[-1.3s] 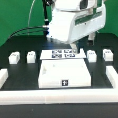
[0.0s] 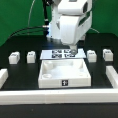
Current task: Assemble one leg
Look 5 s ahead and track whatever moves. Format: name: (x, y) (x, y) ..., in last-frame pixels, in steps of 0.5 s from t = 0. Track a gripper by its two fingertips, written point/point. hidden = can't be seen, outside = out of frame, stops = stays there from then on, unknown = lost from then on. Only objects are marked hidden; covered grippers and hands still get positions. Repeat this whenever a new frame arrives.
white square tabletop: (64, 73) (64, 73) (64, 73) (64, 73) (64, 73) (64, 73) (64, 73) (66, 73) (67, 73) (68, 73) (70, 74)
gripper: (75, 53)/(81, 46) (75, 55)/(78, 47) (70, 57)/(67, 49) (63, 59)/(60, 51) (60, 59)/(58, 51) (59, 65)/(57, 55) (59, 68)/(57, 58) (58, 64)/(57, 61) (58, 64)/(57, 62) (58, 64)/(57, 62) (62, 64)/(62, 63)

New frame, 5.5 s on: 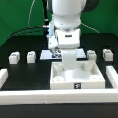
white square tabletop: (77, 76) (82, 77) (86, 79) (87, 79) stops
gripper: (67, 65)/(67, 64) (73, 67)/(73, 66) (77, 67)/(77, 66) (77, 68)/(77, 67) (77, 71)/(76, 65) (78, 73)/(76, 62) (78, 70)/(76, 60) (75, 58)/(76, 49) (72, 58)/(79, 50) (70, 56)/(85, 51) (83, 53)/(100, 51)

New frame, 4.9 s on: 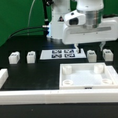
white table leg with tags: (108, 55) (108, 55) (108, 55) (108, 55) (108, 55) (108, 55) (108, 55) (108, 55) (108, 55) (105, 50) (101, 44)
gripper: (79, 53)/(96, 52) (96, 51)/(113, 49) (98, 51)/(115, 49) (94, 51)/(110, 49) (98, 50)/(114, 49) (102, 53)/(117, 52) (103, 56)/(117, 55) (105, 57)/(115, 56) (106, 57)/(113, 56) (103, 51)/(110, 51) (98, 43)/(106, 42)

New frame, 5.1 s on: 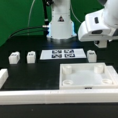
white table leg with tags: (101, 43) (102, 45) (103, 43) (104, 47) (107, 52) (110, 56) (108, 60) (105, 62) (105, 63) (107, 64) (108, 66)
gripper: (98, 43)/(106, 43) (99, 45)/(107, 44) (99, 41)/(108, 40) (100, 43)/(108, 42) (105, 51)/(114, 49) (107, 53)/(116, 51) (103, 55)/(112, 53) (100, 56)/(110, 55) (99, 57)/(109, 56) (102, 58)/(112, 57) (102, 60)/(112, 58)

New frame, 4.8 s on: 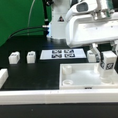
white square tabletop: (87, 79) (87, 79) (87, 78) (85, 78) (85, 79) (86, 79) stops
white table leg with tags: (107, 65) (109, 66) (110, 68) (107, 69) (107, 70) (108, 70) (110, 70) stops
gripper: (103, 59)/(112, 58) (102, 60)/(112, 58) (106, 62)/(115, 60) (104, 63)/(113, 62) (102, 64)/(111, 63) (103, 62)/(116, 60) (97, 64)/(117, 61) (98, 63)/outside (98, 63)/outside (100, 62)/outside (103, 64)/outside

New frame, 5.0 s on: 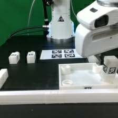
gripper: (103, 64)/outside (99, 66)/outside (104, 66)/(117, 63) (105, 66)/(115, 63) (104, 65)/(115, 64) (102, 64)/(113, 66) (103, 63)/(110, 67) (103, 62)/(110, 68) (101, 62)/outside (99, 65)/outside (99, 68)/outside

